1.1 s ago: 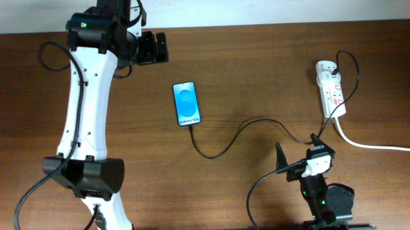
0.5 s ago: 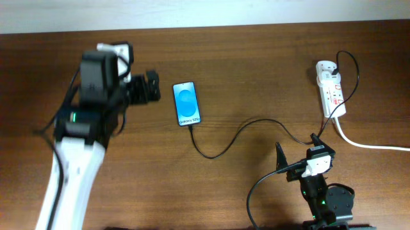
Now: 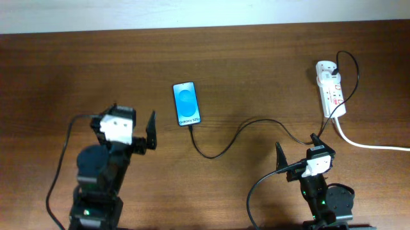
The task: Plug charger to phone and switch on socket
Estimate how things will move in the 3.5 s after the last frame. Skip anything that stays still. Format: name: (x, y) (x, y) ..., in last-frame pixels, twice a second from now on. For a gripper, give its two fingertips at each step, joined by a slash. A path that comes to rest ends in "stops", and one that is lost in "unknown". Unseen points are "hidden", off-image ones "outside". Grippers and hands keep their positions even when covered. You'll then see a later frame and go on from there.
robot's left gripper: (115, 106)/(152, 113) (107, 132)/(144, 136) (110, 141)/(145, 146) stops

